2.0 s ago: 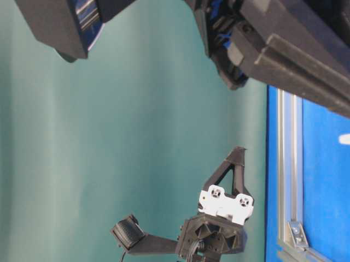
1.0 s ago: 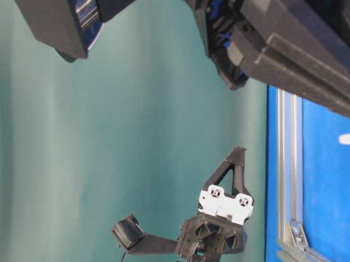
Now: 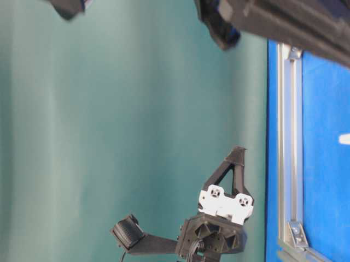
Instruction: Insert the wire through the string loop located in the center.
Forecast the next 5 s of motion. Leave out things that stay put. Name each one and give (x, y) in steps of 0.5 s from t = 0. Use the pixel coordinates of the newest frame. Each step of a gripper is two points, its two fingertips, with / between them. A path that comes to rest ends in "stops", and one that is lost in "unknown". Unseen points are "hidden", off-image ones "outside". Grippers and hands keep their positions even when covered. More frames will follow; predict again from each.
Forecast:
black USB cable: hidden hidden hidden (338, 77) (343, 75) (343, 75) (343, 75) (347, 70) hidden hidden hidden
right gripper: outside outside outside (334, 28)/(340, 23) (340, 31)/(347, 26) (340, 31)/(347, 26) (340, 31)/(347, 26) (347, 48)/(349, 44) (349, 100)/(349, 96) (349, 130)/(349, 126) (349, 132)/(349, 129)

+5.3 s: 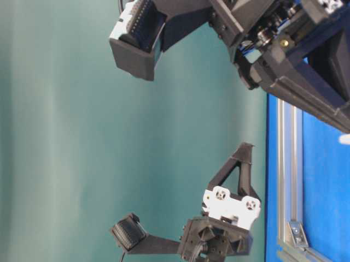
left gripper: (250, 145)/(247, 144) (281, 156)/(276, 154) (307, 167)/(301, 164) (320, 173)/(312, 169) (332, 178)/(317, 170) (347, 186)/(326, 171) (349, 191)/(341, 175) (349, 194)/(349, 178) (349, 194)/(349, 177) (349, 192)/(349, 178) (349, 185)/(349, 182)

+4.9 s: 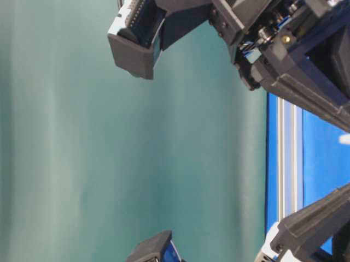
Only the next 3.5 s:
left gripper: (349, 185)/(349, 182) (349, 185)/(349, 182) (349, 187)/(349, 184) (349, 194)/(349, 192) outside outside outside outside
right gripper: (349, 132)/(349, 129) (349, 132)/(349, 129) (347, 131)/(349, 115) (347, 132)/(349, 105) (347, 130)/(349, 99) (347, 130)/(349, 99) (337, 129)/(349, 99) (326, 129)/(349, 98)

